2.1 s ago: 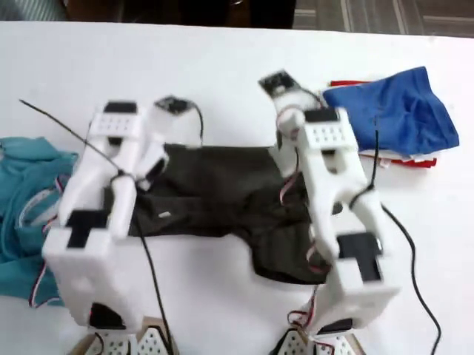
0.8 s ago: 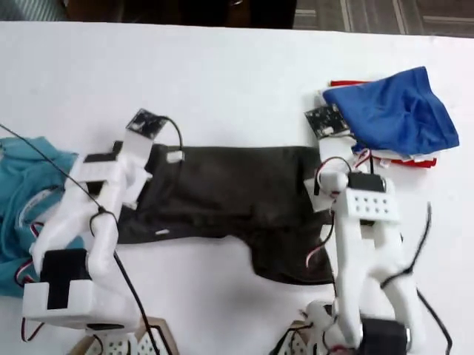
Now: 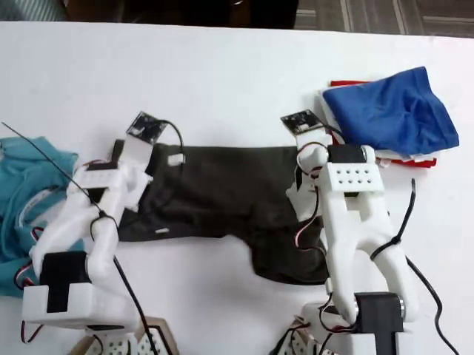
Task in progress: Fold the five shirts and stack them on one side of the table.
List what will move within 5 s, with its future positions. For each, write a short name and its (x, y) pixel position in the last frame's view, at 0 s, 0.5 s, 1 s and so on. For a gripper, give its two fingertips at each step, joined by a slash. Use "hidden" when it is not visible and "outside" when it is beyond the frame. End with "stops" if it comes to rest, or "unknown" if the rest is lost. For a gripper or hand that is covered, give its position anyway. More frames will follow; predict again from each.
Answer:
right gripper: (307, 223)/(321, 217) (307, 218)/(321, 212) (311, 214)/(324, 208) (315, 209)/(327, 204) (316, 210)/(326, 205) (318, 215)/(326, 212) (318, 214)/(326, 210) (329, 212)/(336, 209) (326, 260)/(333, 257) (334, 251)/(341, 247) (299, 239)/(307, 234)

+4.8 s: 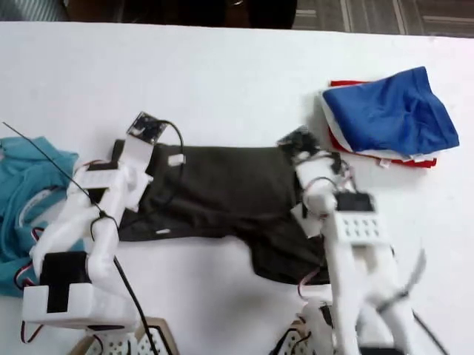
dark olive shirt: (233, 200) (233, 200) (233, 200) (233, 200) (234, 200) (232, 199) (223, 195) (215, 191) stops
left gripper: (134, 208)/(123, 203) (134, 208)/(123, 203) (134, 208)/(123, 203) (134, 208)/(123, 203) (137, 202)/(125, 198) (147, 181)/(133, 176) (130, 170)/(120, 167) (116, 165)/(107, 163) (110, 185)/(96, 182) (108, 195)/(93, 192) (108, 198)/(94, 195)
right gripper: (315, 237)/(322, 233) (287, 247)/(297, 241) (282, 255)/(292, 249) (284, 253)/(291, 248) (287, 244)/(297, 239) (312, 199)/(325, 194) (311, 191)/(323, 187) (307, 190)/(318, 186) (292, 219)/(303, 213) (281, 243)/(292, 235) (272, 263)/(282, 254)

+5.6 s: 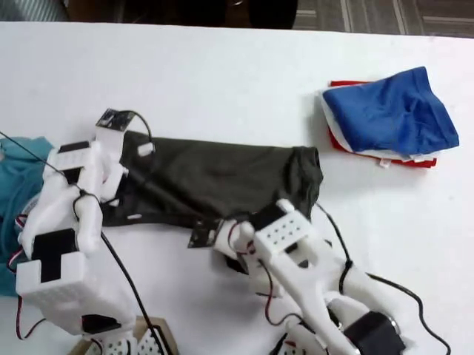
dark olive shirt: (214, 191) (214, 191) (214, 191) (215, 191) (213, 188) (207, 179) stops
right gripper: (262, 288)/(271, 277) (267, 291)/(276, 278) (282, 285)/(287, 276) (287, 277)/(291, 269) (290, 226)/(295, 220) (285, 167)/(291, 161) (298, 140)/(306, 134) (292, 165)/(304, 157) (277, 185)/(290, 176) (272, 168)/(284, 159) (273, 170)/(285, 162)

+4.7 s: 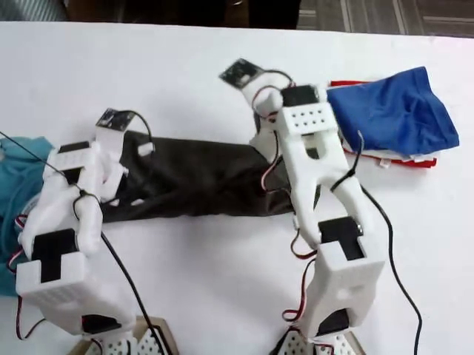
right gripper: (270, 159)/(283, 151) (275, 177)/(286, 169) (281, 168)/(292, 161) (287, 160)/(298, 152) (286, 161)/(296, 154) (281, 170)/(289, 164) (290, 156)/(298, 151) (291, 144)/(301, 138) (265, 158)/(276, 150) (229, 182)/(239, 174) (270, 189)/(279, 182)

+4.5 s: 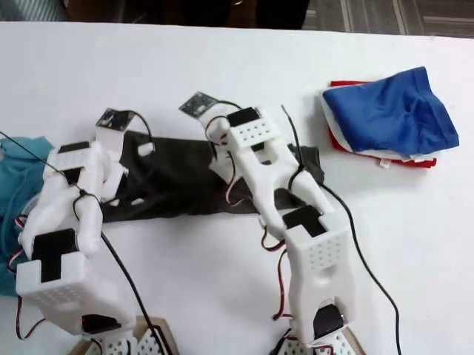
dark olive shirt: (207, 177) (207, 177) (208, 178) (208, 179) (208, 179) (207, 180) (204, 181) (199, 184) (228, 182) (242, 179) (247, 180)
left gripper: (108, 201)/(96, 198) (108, 201)/(96, 198) (108, 201)/(96, 198) (102, 195)/(87, 193) (100, 192)/(84, 190) (104, 192)/(90, 191) (104, 189)/(93, 188) (99, 179)/(91, 178) (180, 179)/(173, 176) (249, 178)/(243, 173) (277, 181)/(270, 175)
right gripper: (229, 182)/(239, 174) (270, 189)/(279, 182) (296, 202)/(305, 197) (317, 205)/(326, 200) (331, 212)/(340, 207) (340, 228)/(348, 224) (354, 243)/(363, 239) (377, 254)/(386, 253) (382, 257)/(391, 257) stops

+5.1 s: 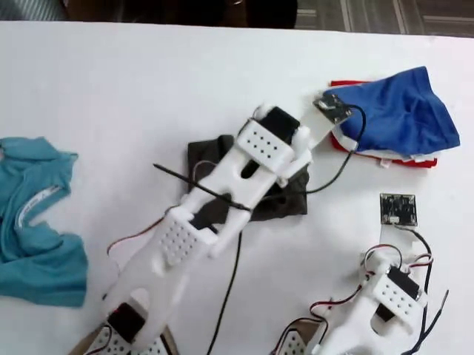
left gripper: (281, 182)/(274, 175) (268, 152)/(247, 142) (216, 185)/(201, 177) (227, 177)/(216, 170) (253, 149)/(245, 144) (241, 145)/(233, 140) (250, 152)/(243, 147) (272, 152)/(265, 147) (277, 138)/(270, 133) (281, 145)/(274, 140) (290, 157)/(282, 150)

